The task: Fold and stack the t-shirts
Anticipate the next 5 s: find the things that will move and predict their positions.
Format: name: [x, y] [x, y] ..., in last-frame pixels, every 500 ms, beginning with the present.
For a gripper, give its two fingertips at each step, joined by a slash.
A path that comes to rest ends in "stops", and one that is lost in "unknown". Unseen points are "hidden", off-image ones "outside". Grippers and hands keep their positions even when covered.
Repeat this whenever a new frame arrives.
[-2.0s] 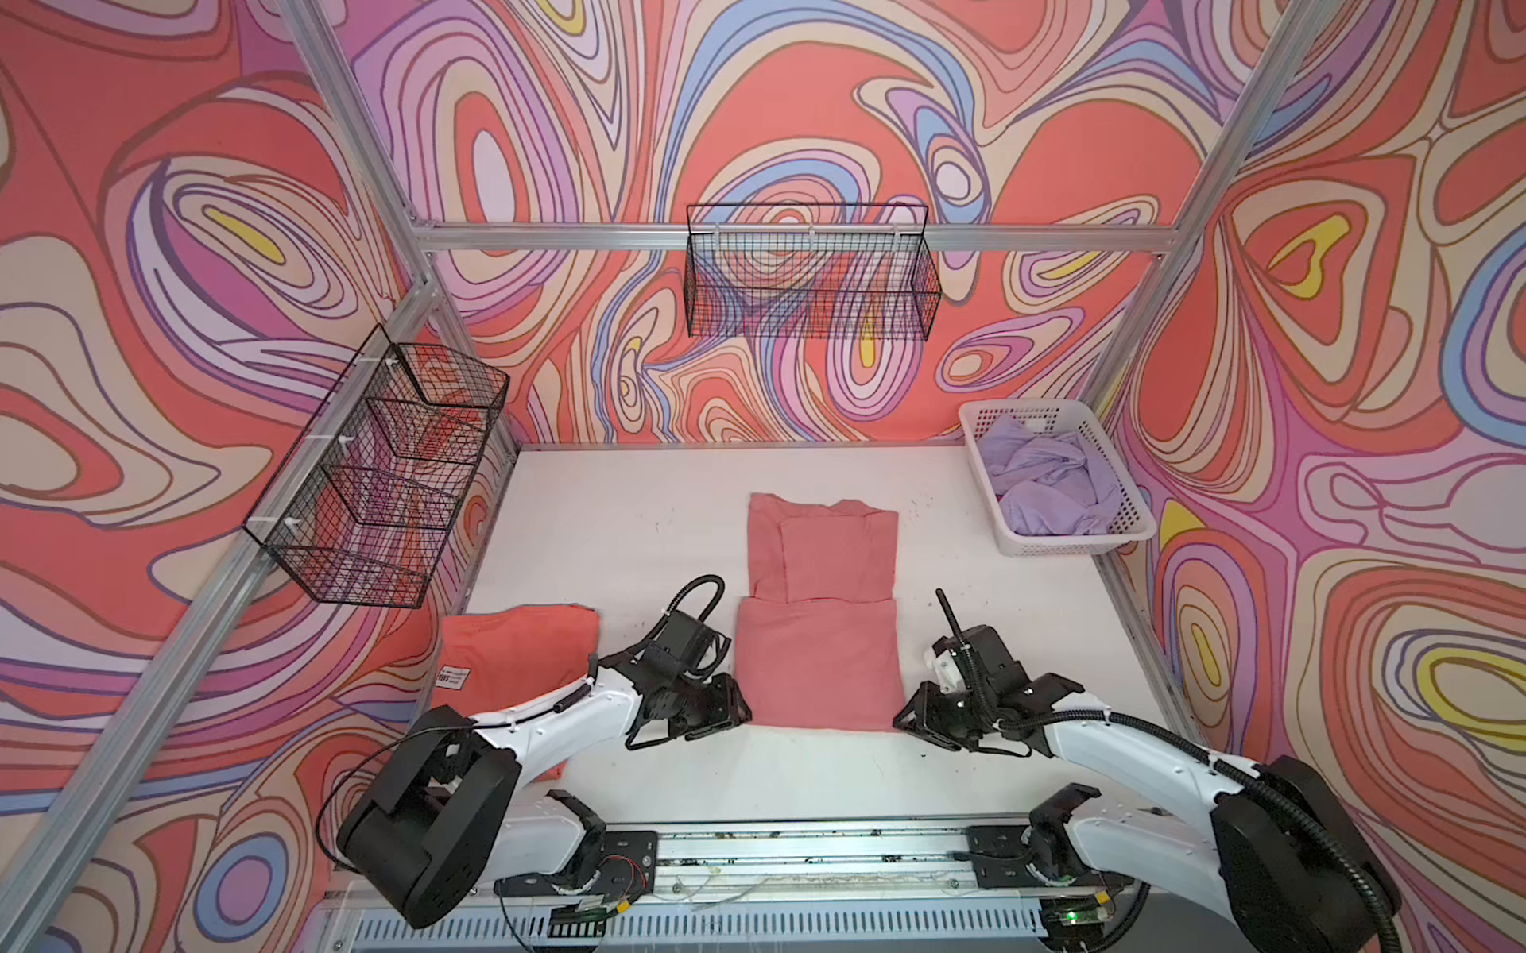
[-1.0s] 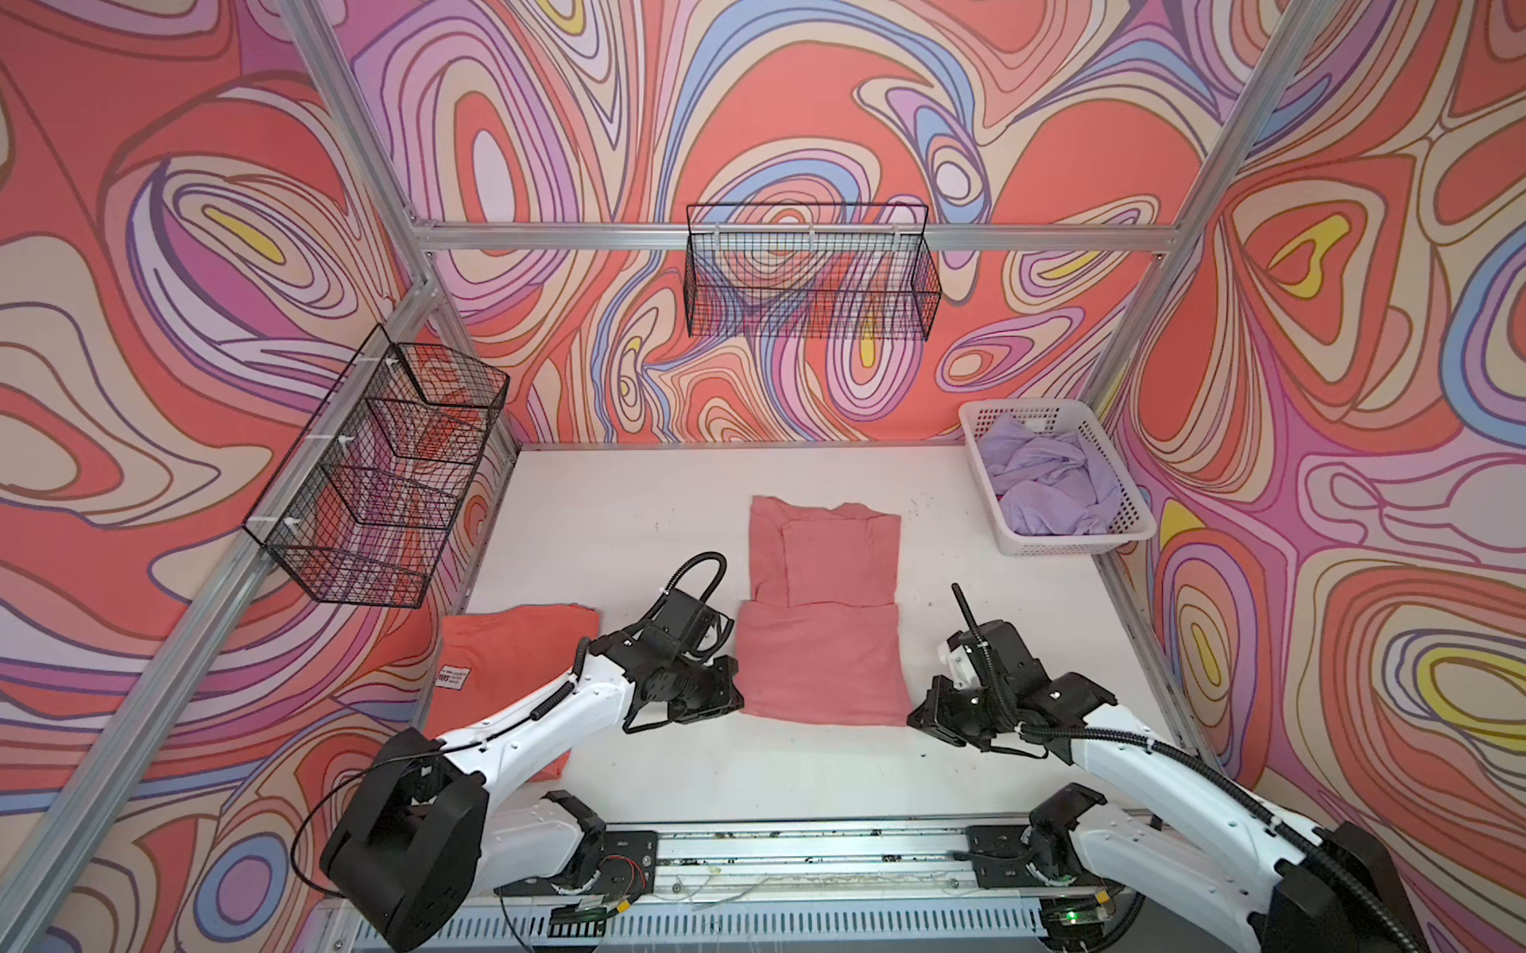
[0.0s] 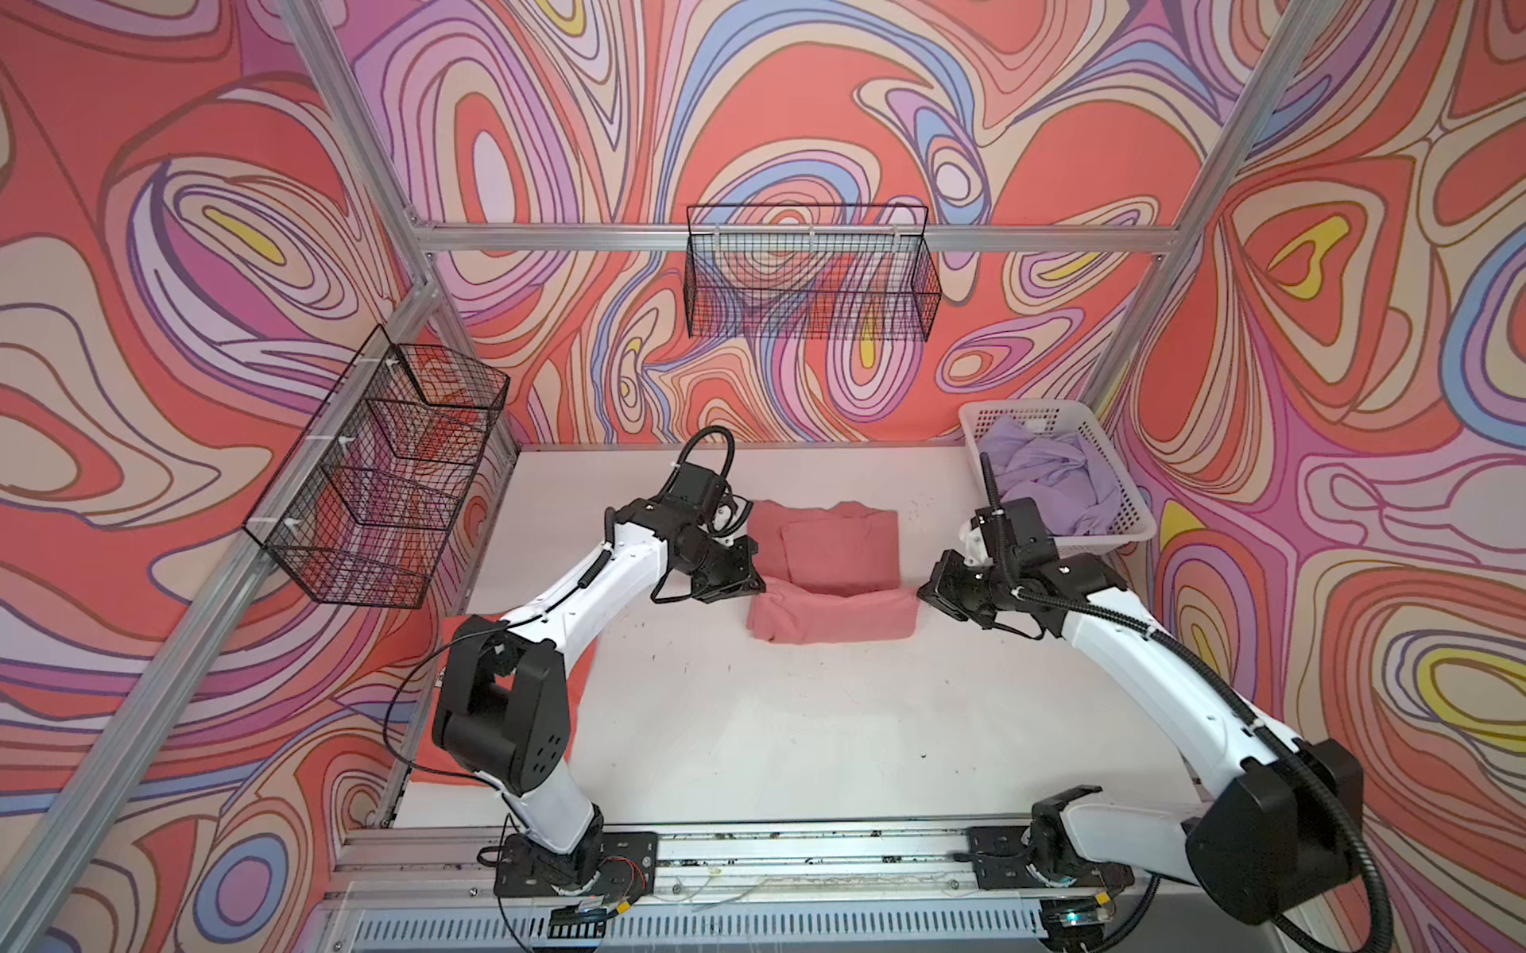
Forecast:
robot's left gripper: [763, 588]/[764, 588] [761, 529]/[762, 529] [771, 503]/[771, 503] [768, 508]/[768, 508] [766, 495]/[767, 495] [740, 502]/[776, 485] [761, 519]/[795, 505] [758, 572]/[788, 557] [737, 578]/[762, 567] [747, 592]/[754, 588] [742, 598]/[753, 593]
robot's right gripper: [919, 593]/[919, 593] [910, 527]/[910, 527] [913, 510]/[913, 510] [900, 505]/[900, 505] [894, 505]/[894, 505] [885, 498]/[910, 515] [841, 516]/[866, 528] [844, 545]/[869, 554] [861, 553]/[889, 560] [870, 590]/[895, 598] [869, 587]/[895, 595]

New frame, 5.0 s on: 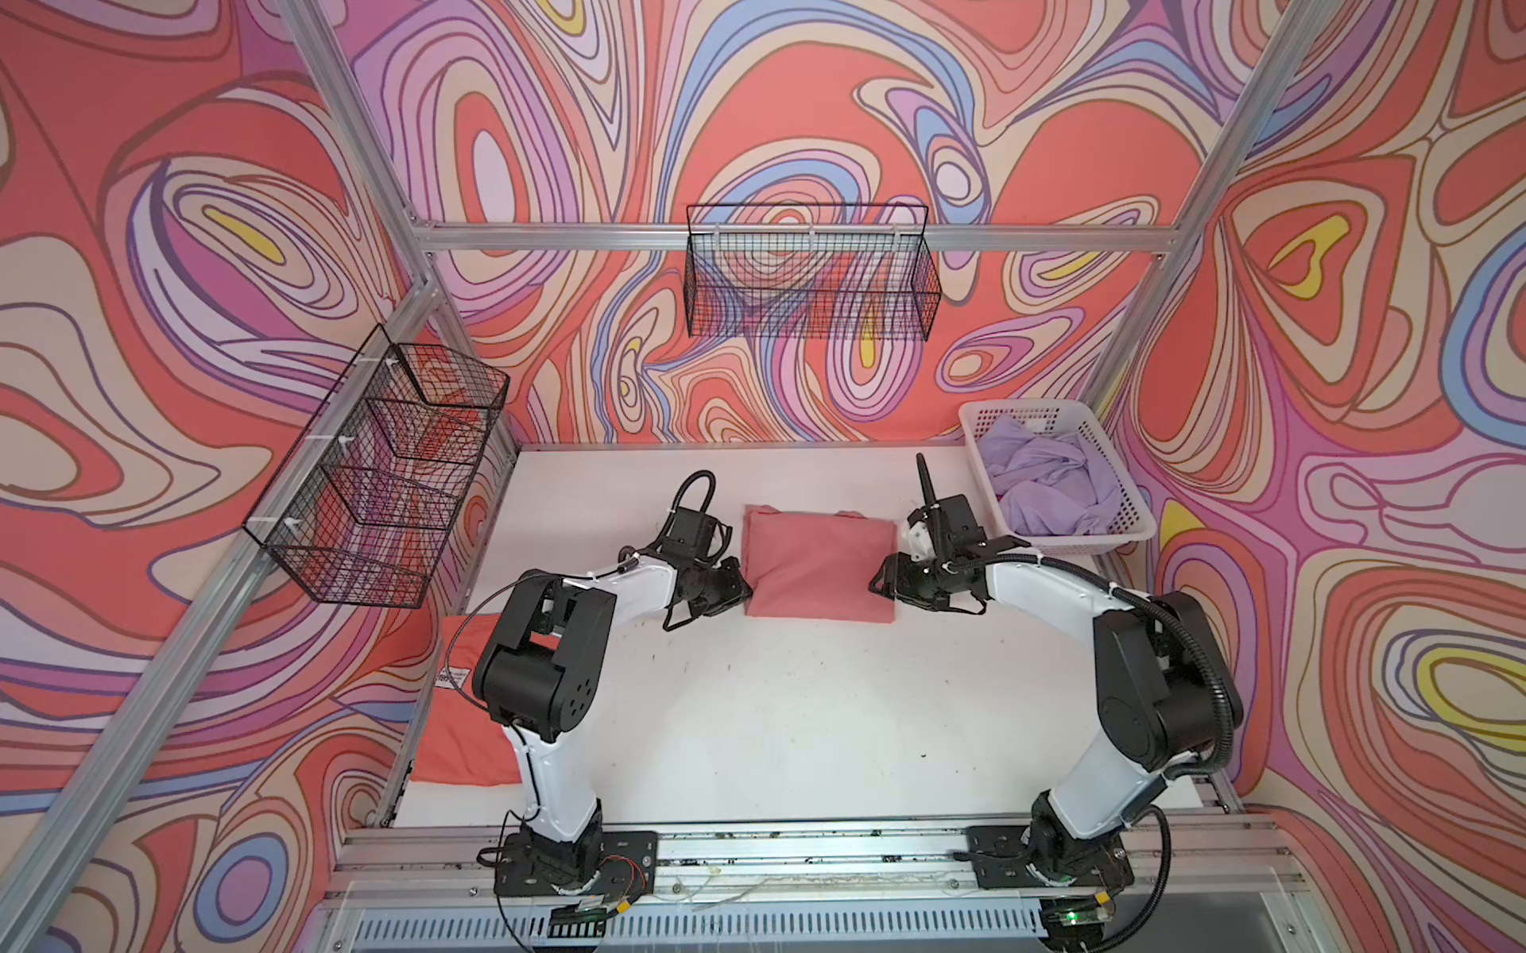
pink t-shirt: [818, 565] [818, 565] [818, 565] [816, 569] [815, 572] [816, 572] [817, 575] [821, 577] [823, 578] [826, 587] [829, 594]
robot's left gripper: [742, 598]/[753, 593] [753, 601]/[757, 599] [756, 600]/[756, 600] [744, 596]/[744, 596] [740, 614]/[740, 614] [737, 606]/[737, 606] [745, 623]/[747, 623] [739, 598]/[765, 587] [771, 624]/[795, 613] [755, 647]/[780, 639] [739, 624]/[776, 612]
robot's right gripper: [869, 587]/[895, 595] [869, 590]/[894, 597] [881, 609]/[892, 612] [893, 611]/[893, 611] [894, 616]/[894, 616] [897, 618]/[897, 618] [896, 620]/[897, 620] [890, 583]/[913, 589] [864, 605]/[885, 610] [869, 620]/[888, 624] [876, 622]/[906, 627]

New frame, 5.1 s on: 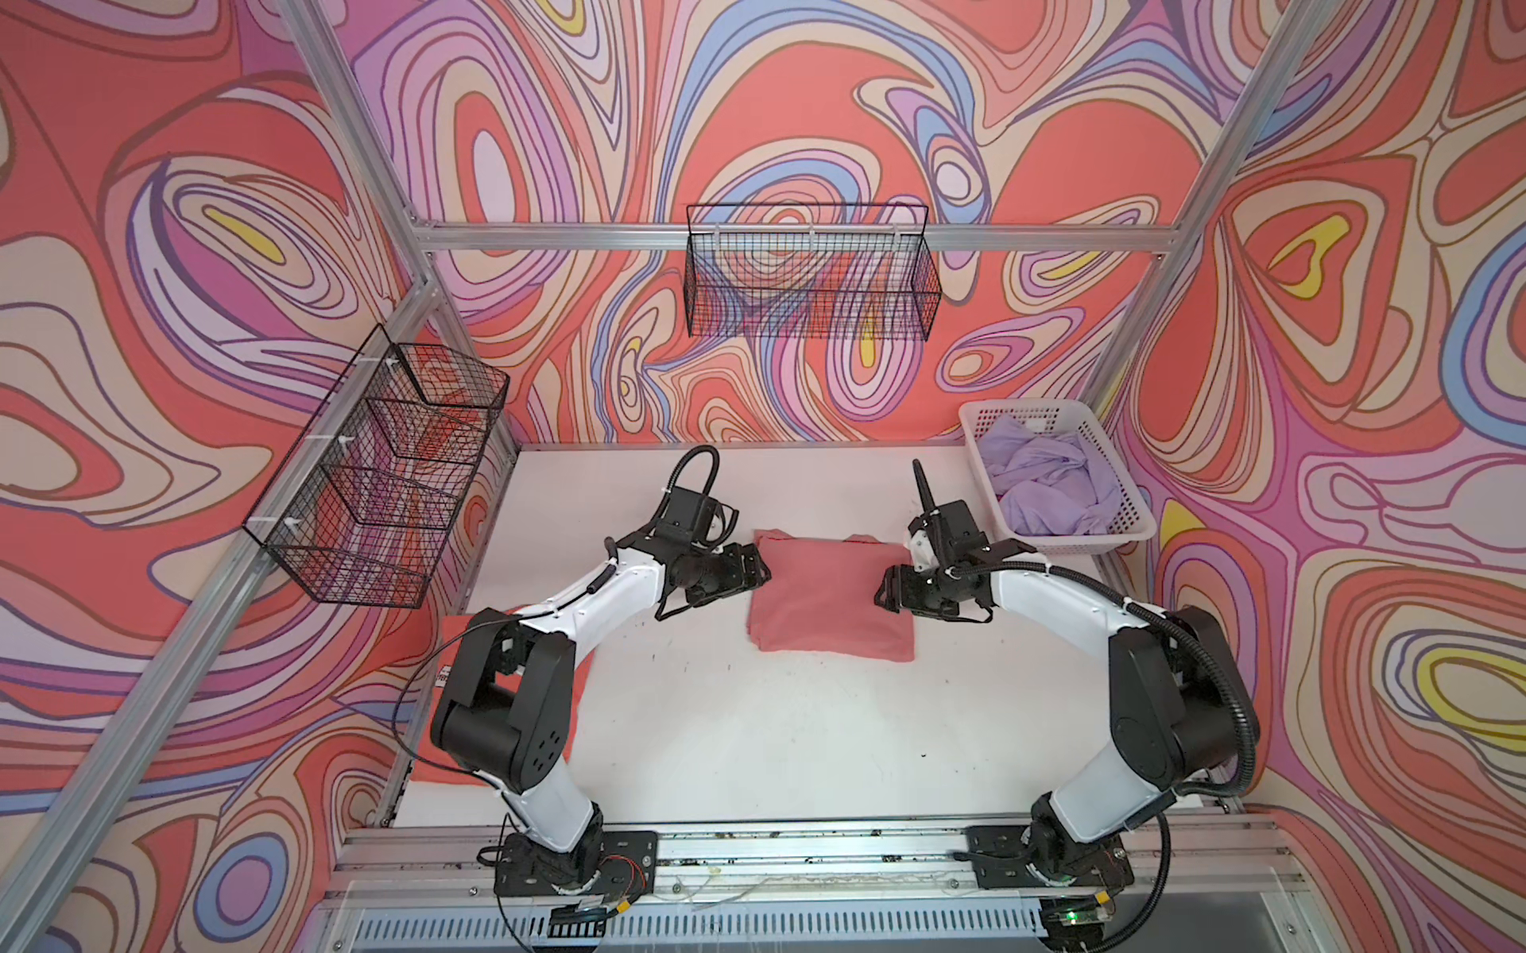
pink t-shirt: [830, 596] [830, 596] [830, 596] [831, 597] [834, 601] [795, 628] [730, 662] [670, 680] [628, 680] [593, 676] [575, 675]
robot's left gripper: [732, 591]/[771, 577] [742, 597]/[780, 590] [756, 588]/[788, 585] [773, 589]/[779, 588] [775, 593]/[777, 593] [739, 615]/[741, 615] [662, 644]/[664, 644] [617, 653]/[619, 652] [566, 642]/[568, 642] [535, 628]/[537, 628] [514, 621]/[516, 622]

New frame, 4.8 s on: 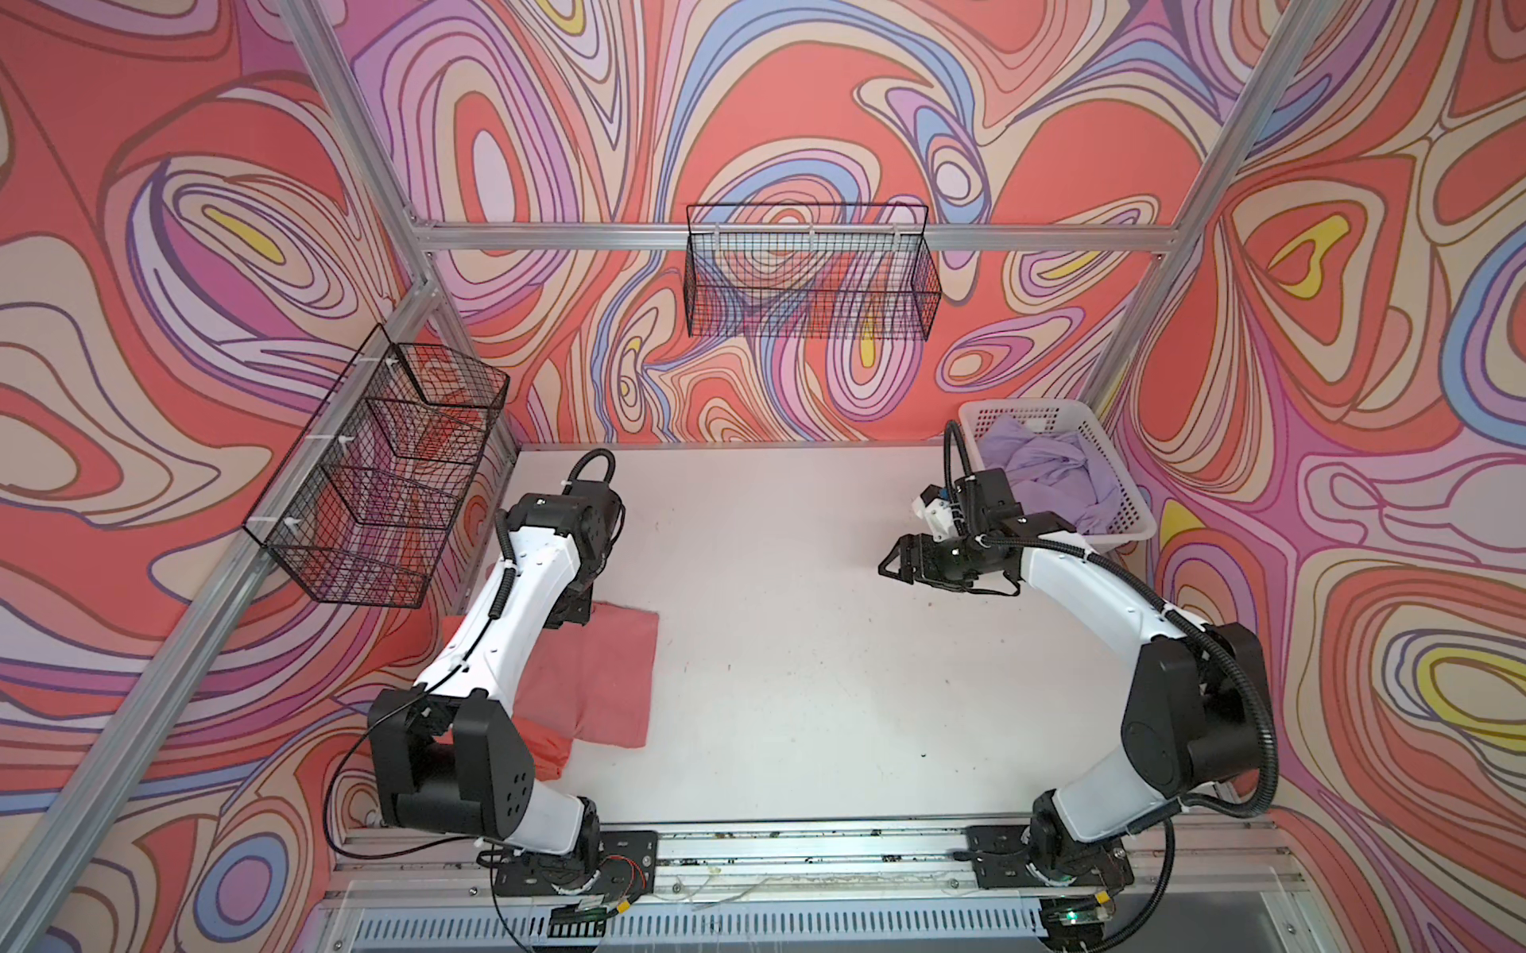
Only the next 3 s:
pink t-shirt: [582, 674] [567, 677] [554, 679] [544, 680] stops
robot's left gripper: [527, 622]/[529, 622] [502, 628]/[504, 628] [461, 620]/[514, 637] [486, 601]/[550, 617] [575, 589]/[639, 592] [570, 592]/[631, 590] [576, 579]/[635, 575]
robot's right gripper: [880, 570]/[914, 578] [873, 567]/[907, 574] [871, 568]/[905, 575] [874, 574]/[909, 581] [914, 574]/[966, 577] [950, 565]/[1005, 568] [947, 569]/[1002, 570]

